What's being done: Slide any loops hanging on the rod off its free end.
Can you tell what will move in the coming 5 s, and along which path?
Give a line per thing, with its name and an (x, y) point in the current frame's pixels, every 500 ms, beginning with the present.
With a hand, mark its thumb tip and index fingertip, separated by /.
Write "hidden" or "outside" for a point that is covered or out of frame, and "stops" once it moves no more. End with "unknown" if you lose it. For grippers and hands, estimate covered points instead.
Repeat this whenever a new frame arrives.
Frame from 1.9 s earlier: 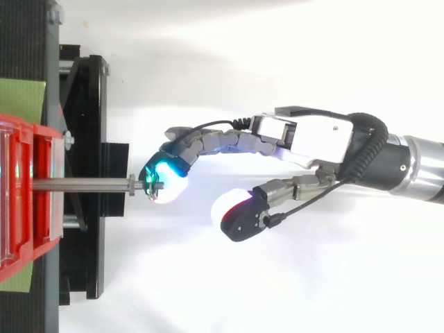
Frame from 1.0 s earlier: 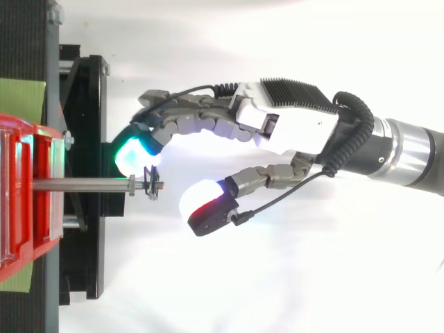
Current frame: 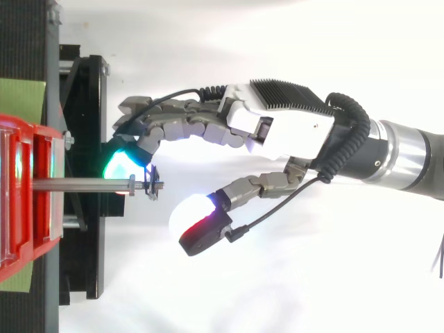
black rectangular loop: (149, 182) (151, 182) (153, 183) (157, 186) (157, 188) (153, 187) (153, 185) (157, 186) (163, 184) (164, 184) (163, 188)
black rectangular loop: (153, 183) (155, 184) (157, 184) (161, 188) (160, 189) (155, 189) (155, 186) (161, 187) (167, 186) (168, 186) (167, 190)
black rectangular loop: (155, 184) (158, 184) (160, 185) (164, 189) (162, 190) (157, 189) (157, 187) (163, 188) (170, 188) (171, 188) (170, 192)
robot hand with glowing fingertips: (173, 234)/(115, 191) (173, 237)/(124, 198) (173, 239)/(133, 205) (158, 242)/(140, 219) (157, 246)/(139, 223) (164, 250)/(132, 223) (167, 241)/(127, 214) (170, 232)/(145, 208) (170, 225)/(158, 205) (170, 225)/(161, 204) (170, 228)/(162, 208)

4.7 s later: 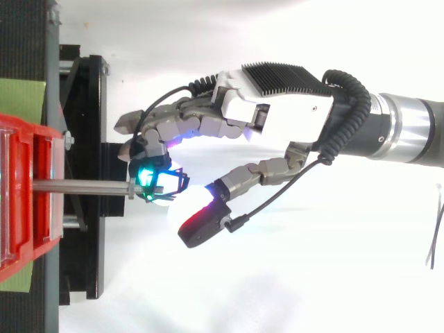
black rectangular loop: (163, 184) (162, 190) (162, 196) (161, 203) (178, 201) (221, 180) (235, 171) (242, 179) (225, 173) (218, 174) (212, 178)
black rectangular loop: (167, 187) (167, 193) (166, 199) (165, 205) (182, 204) (225, 184) (239, 173) (244, 179) (234, 173) (229, 176) (225, 177)
black rectangular loop: (170, 189) (169, 195) (169, 201) (168, 207) (185, 206) (228, 186) (241, 176) (247, 181) (246, 178) (242, 180) (239, 182)
robot hand with glowing fingertips: (171, 225)/(161, 205) (169, 230)/(162, 210) (167, 234)/(164, 215) (164, 239)/(165, 221) (182, 234)/(180, 218) (221, 217)/(221, 203) (235, 210)/(232, 191) (242, 213)/(232, 186) (236, 201)/(226, 186) (228, 209)/(219, 187) (223, 208)/(215, 191)

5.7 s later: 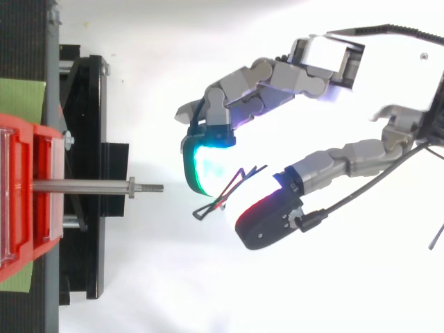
black rectangular loop: (219, 194) (210, 185) (210, 188) (209, 186) (205, 186) (204, 186) (202, 187) (201, 189) (202, 194) stops
black rectangular loop: (232, 189) (228, 185) (229, 189) (229, 187) (226, 187) (224, 185) (223, 185) (223, 186) (227, 191) (229, 193) (229, 189)
black rectangular loop: (243, 187) (239, 184) (240, 187) (239, 185) (237, 185) (235, 182) (234, 182) (234, 183) (236, 189) (237, 191) (237, 187)
robot hand with glowing fingertips: (229, 222)/(214, 196) (222, 212)/(213, 195) (225, 220)/(211, 198) (225, 218)/(212, 196) (220, 217)/(209, 198) (216, 209)/(206, 198) (215, 210)/(205, 199) (216, 214)/(205, 200) (219, 223)/(208, 204) (219, 227)/(210, 206) (216, 214)/(210, 205)

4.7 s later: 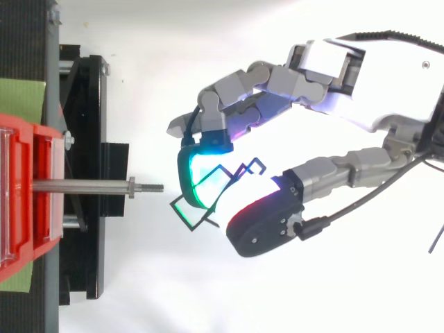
black rectangular loop: (203, 197) (201, 192) (200, 189) (208, 172) (217, 154) (224, 140) (221, 141) (220, 141) (222, 138) (224, 136) (226, 134)
black rectangular loop: (229, 193) (228, 186) (226, 185) (233, 179) (240, 172) (245, 167) (243, 166) (242, 165) (244, 167) (245, 169) (246, 170)
black rectangular loop: (237, 191) (237, 184) (235, 183) (240, 178) (245, 173) (249, 168) (247, 168) (246, 168) (247, 169) stops
robot hand with glowing fingertips: (219, 227)/(210, 207) (214, 205)/(210, 205) (215, 208)/(209, 203) (220, 202)/(215, 199) (224, 197)/(221, 194) (227, 190)/(225, 191) (225, 179)/(225, 192) (223, 172)/(224, 194) (223, 179)/(224, 195) (223, 186)/(225, 196) (224, 192)/(224, 196)

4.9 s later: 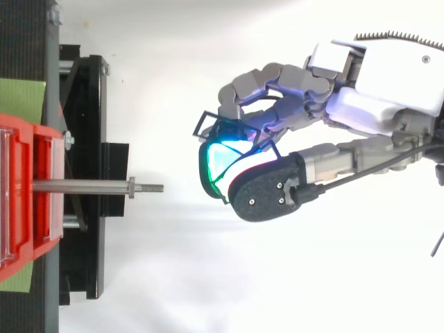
black rectangular loop: (226, 134) (224, 135) (221, 137) (207, 139) (192, 140) (183, 144) stops
black rectangular loop: (246, 170) (244, 172) (241, 175) (242, 174) (243, 174) (243, 172) (242, 171) (241, 172) (239, 168) (236, 162) (234, 156)
black rectangular loop: (249, 171) (246, 173) (243, 176) (244, 175) (245, 174) (246, 174) (244, 173) (243, 174) (241, 170) (238, 164) (236, 158)
robot hand with glowing fingertips: (223, 192)/(225, 196) (224, 193)/(222, 196) (225, 193)/(220, 196) (225, 194)/(220, 194) (224, 196)/(221, 193) (222, 186)/(221, 191) (220, 181)/(222, 190) (217, 184)/(222, 191) (215, 181)/(220, 187) (214, 177)/(217, 182) (212, 173)/(214, 177)

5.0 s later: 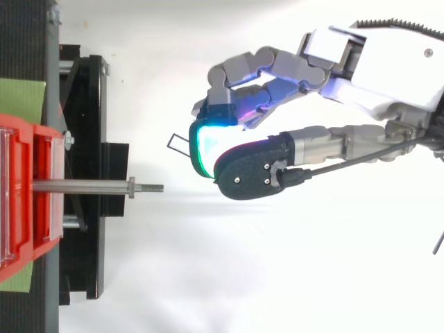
black rectangular loop: (234, 156) (233, 155) (232, 153) (229, 150) (226, 146) (226, 146) (227, 145) (230, 150) (233, 155) (236, 160) (237, 159)
black rectangular loop: (236, 158) (235, 157) (234, 155) (231, 152) (228, 148) (228, 148) (229, 147) (232, 152) (235, 157) (238, 162) (239, 161)
robot hand with glowing fingertips: (212, 173)/(214, 177) (212, 176)/(214, 175) (211, 177)/(212, 172) (209, 173)/(210, 169) (207, 169)/(207, 165) (207, 173)/(206, 164) (209, 169)/(209, 162) (212, 174)/(213, 167) (215, 179)/(218, 171) (218, 184)/(222, 176) (219, 182)/(224, 176)

